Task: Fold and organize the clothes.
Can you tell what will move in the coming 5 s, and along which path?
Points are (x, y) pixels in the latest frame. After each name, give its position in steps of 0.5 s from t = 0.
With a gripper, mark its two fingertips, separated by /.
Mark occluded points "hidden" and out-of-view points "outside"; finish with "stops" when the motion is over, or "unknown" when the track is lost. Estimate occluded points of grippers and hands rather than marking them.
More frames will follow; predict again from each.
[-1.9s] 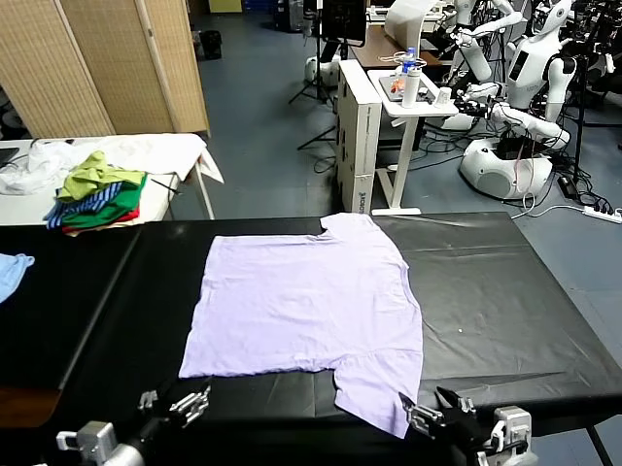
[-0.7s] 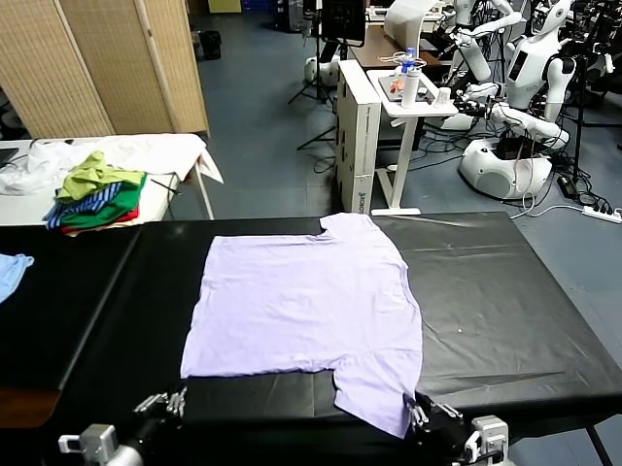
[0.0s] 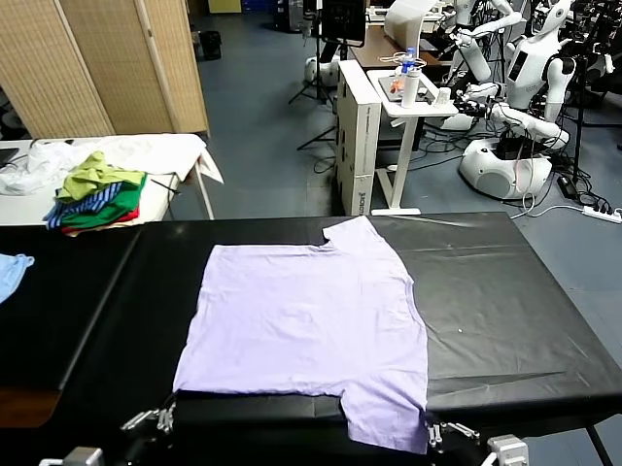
lavender t-shirt: (317, 325) (314, 313) (309, 292) (307, 288) (307, 288) (307, 289) (308, 289) (308, 293) (305, 308) (300, 327) (297, 331)
robot's left gripper: (179, 387)/(183, 386) (180, 345)/(184, 345) (189, 311)/(193, 311) (188, 310)/(192, 310) (184, 316)/(201, 317) (172, 335)/(210, 337) (177, 335)/(205, 336) (190, 336)/(193, 336) (177, 367)/(181, 368) (165, 388)/(169, 389) (140, 397)/(174, 399)
robot's right gripper: (413, 373)/(409, 374) (413, 315)/(409, 315) (399, 293)/(396, 294) (397, 294)/(394, 294) (421, 305)/(387, 313) (421, 321)/(390, 330) (408, 328)/(405, 329) (415, 341)/(411, 342) (420, 365)/(417, 367) (418, 376)/(414, 377) (433, 365)/(394, 382)

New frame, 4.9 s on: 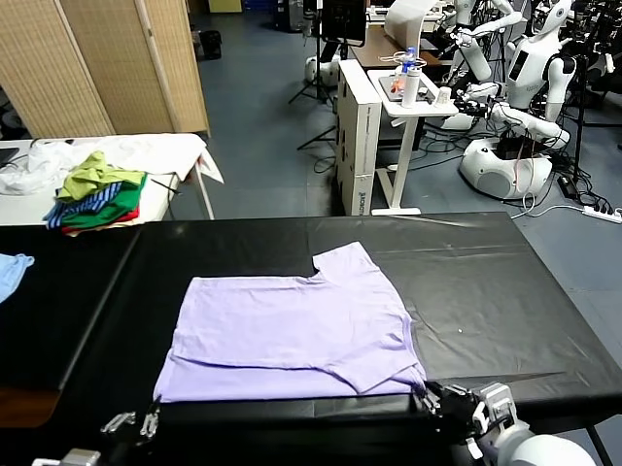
lavender t-shirt: (297, 331) (297, 331) (297, 331) (297, 331) (297, 331) (297, 331) (297, 331) (297, 331) (295, 329) (295, 337) (295, 344)
robot's left gripper: (151, 394)/(169, 395) (124, 380)/(169, 378) (155, 305)/(193, 301) (184, 278)/(216, 275) (179, 279)/(211, 277) (181, 279)/(212, 277) (193, 279)/(204, 278) (196, 275)/(201, 275) (185, 276)/(190, 276) (183, 287)/(189, 287) (189, 302)/(194, 302)
robot's right gripper: (437, 373)/(400, 389) (428, 309)/(391, 320) (411, 257)/(379, 264) (392, 249)/(361, 256) (384, 252)/(354, 258) (384, 255)/(358, 259) (369, 258)/(363, 259) (369, 244)/(366, 244) (387, 247)/(385, 247) (401, 269)/(398, 270) (403, 316)/(400, 318)

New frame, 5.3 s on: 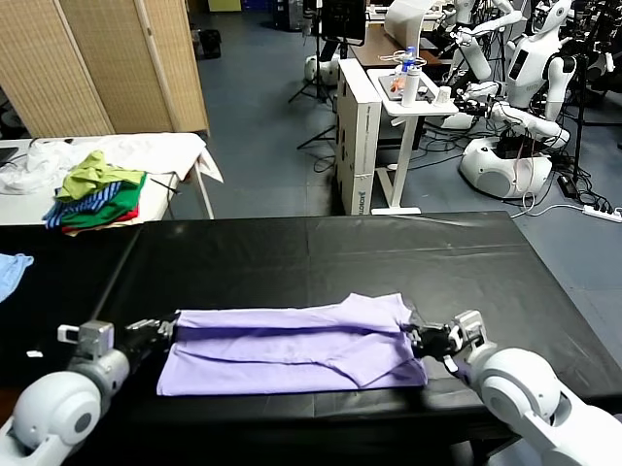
robot's left gripper: (180, 312)/(185, 313) (178, 330)/(184, 331) (168, 346)/(189, 348) (154, 324)/(194, 323) (168, 315)/(203, 311) (169, 322)/(205, 317) (183, 321)/(194, 319) (185, 313)/(188, 312) (165, 315)/(197, 312) (147, 334)/(184, 326) (159, 344)/(195, 335)
robot's right gripper: (401, 326)/(398, 327) (400, 327)/(397, 329) (407, 320)/(384, 332) (417, 285)/(383, 293) (418, 290)/(385, 292) (414, 296)/(385, 297) (401, 296)/(395, 296) (399, 296)/(395, 296) (416, 296)/(382, 298) stops

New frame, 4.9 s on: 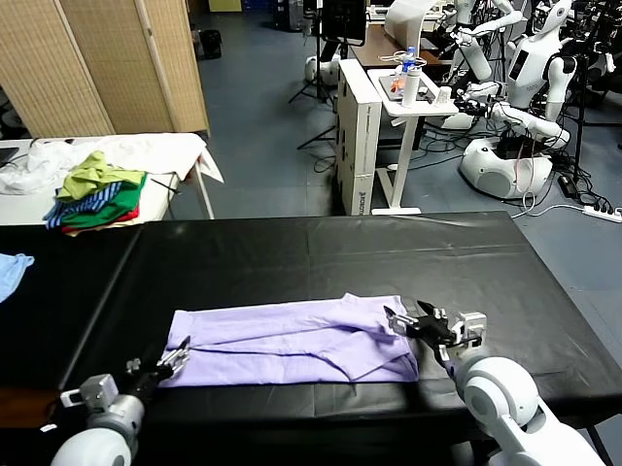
lavender t-shirt: (291, 343) (291, 343) (288, 343) (262, 343) (224, 343) (246, 342) (263, 340) (269, 340) (275, 340) stops
robot's left gripper: (156, 344)/(193, 335) (168, 346)/(195, 337) (175, 346)/(186, 343) (157, 335)/(162, 334) (102, 322)/(108, 322) (171, 318)/(176, 318) (251, 317)/(256, 316) (295, 312)/(299, 311) (307, 309)/(312, 309) (309, 320)/(327, 320) (273, 310)/(308, 308)
robot's right gripper: (418, 299)/(383, 303) (416, 299)/(382, 303) (415, 297)/(381, 301) (417, 295)/(382, 299) (415, 298)/(380, 301) (425, 302)/(390, 305) (435, 309)/(399, 312) (440, 314)/(404, 317) (434, 317)/(398, 319) (420, 311)/(385, 317) (375, 311)/(342, 323)

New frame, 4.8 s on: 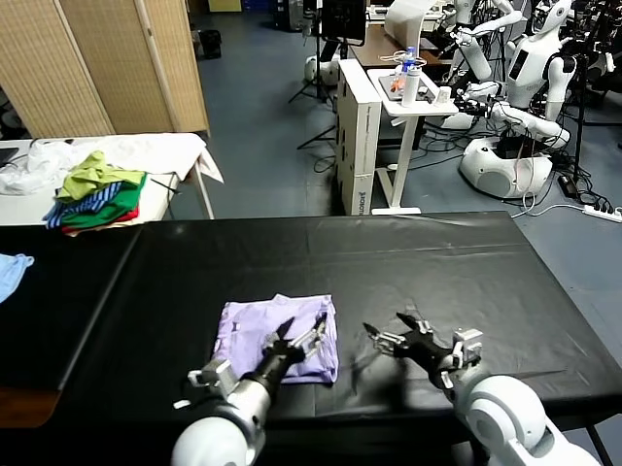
lavender t-shirt: (277, 341) (277, 341) (281, 340) (284, 340) (286, 340) (286, 340) (253, 335) (199, 328) (145, 320) (149, 322) (191, 328)
robot's left gripper: (299, 322)/(333, 317) (234, 304)/(272, 302) (214, 306)/(253, 305) (206, 322)/(243, 318) (214, 332)/(249, 323) (216, 337)/(248, 327) (232, 334)/(237, 332) (206, 320)/(211, 319) (127, 297)/(133, 297) (120, 284)/(126, 285) (249, 304)/(255, 304)
robot's right gripper: (394, 311)/(361, 320) (349, 311)/(316, 325) (361, 309)/(328, 324) (371, 300)/(335, 310) (382, 298)/(346, 308) (384, 297)/(348, 307) (387, 296)/(351, 305) (400, 289)/(364, 297) (402, 289)/(366, 296) (400, 292)/(364, 299) (396, 299)/(360, 307)

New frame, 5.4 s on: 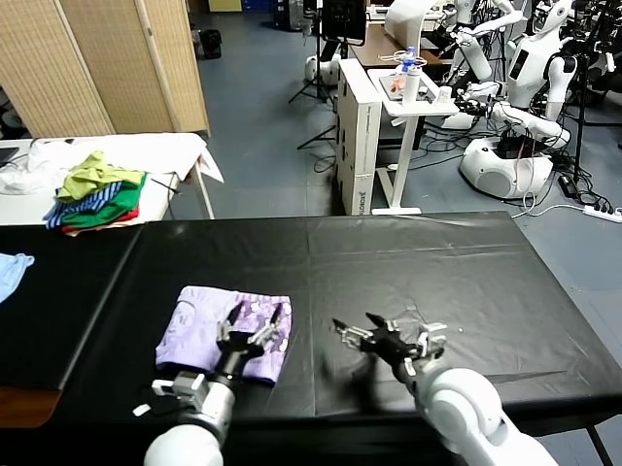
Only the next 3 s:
lavender t-shirt: (225, 334) (225, 334) (227, 334) (286, 327) (300, 323) stops
robot's left gripper: (252, 307)/(291, 308) (216, 296)/(257, 299) (200, 296)/(242, 297) (185, 295)/(227, 295) (176, 300)/(218, 299) (165, 314)/(208, 313) (148, 353)/(195, 350)
robot's right gripper: (372, 309)/(338, 315) (312, 321)/(279, 325) (281, 334)/(270, 336) (323, 324)/(320, 325) (368, 307)/(344, 319) (399, 285)/(363, 301) (435, 315)/(395, 328)

